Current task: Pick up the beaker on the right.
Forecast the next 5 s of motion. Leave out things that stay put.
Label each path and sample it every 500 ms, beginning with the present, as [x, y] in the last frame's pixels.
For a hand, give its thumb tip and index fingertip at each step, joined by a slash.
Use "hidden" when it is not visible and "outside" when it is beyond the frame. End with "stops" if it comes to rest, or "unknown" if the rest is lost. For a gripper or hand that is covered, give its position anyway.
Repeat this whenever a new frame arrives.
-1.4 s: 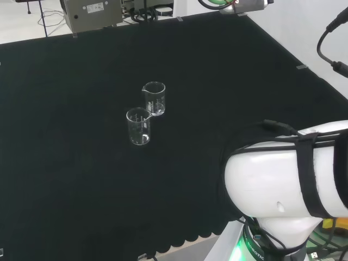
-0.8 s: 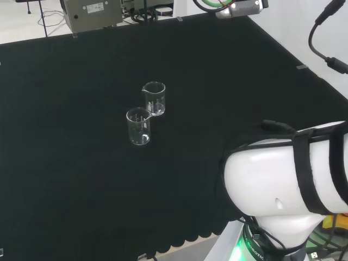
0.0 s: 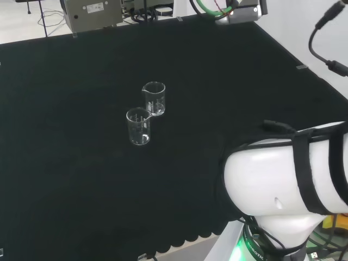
white and black robot hand: outside outside [176, 45]/[181, 19] [173, 62]/[178, 36] [167, 73]/[172, 48] [158, 81]/[161, 57] [153, 87]/[154, 64] [153, 91]/[153, 66] [155, 94]/[154, 67] [156, 97]/[155, 70] [155, 101]/[154, 77]

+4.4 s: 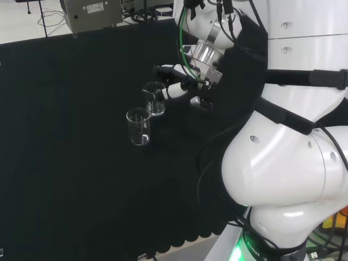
clear glass beaker: [154, 98] [154, 99] [154, 99] [154, 99] [153, 99] [152, 99] [151, 98] [151, 98] [151, 97] [153, 91] [163, 71]
white and black robot hand: [157, 96]/[155, 69] [155, 100]/[154, 75] [154, 102]/[153, 77] [151, 102]/[151, 79] [149, 103]/[149, 80] [148, 102]/[148, 81] [148, 101]/[148, 81] [147, 103]/[147, 82] [147, 103]/[146, 82] [148, 96]/[148, 77] [158, 77]/[157, 56]

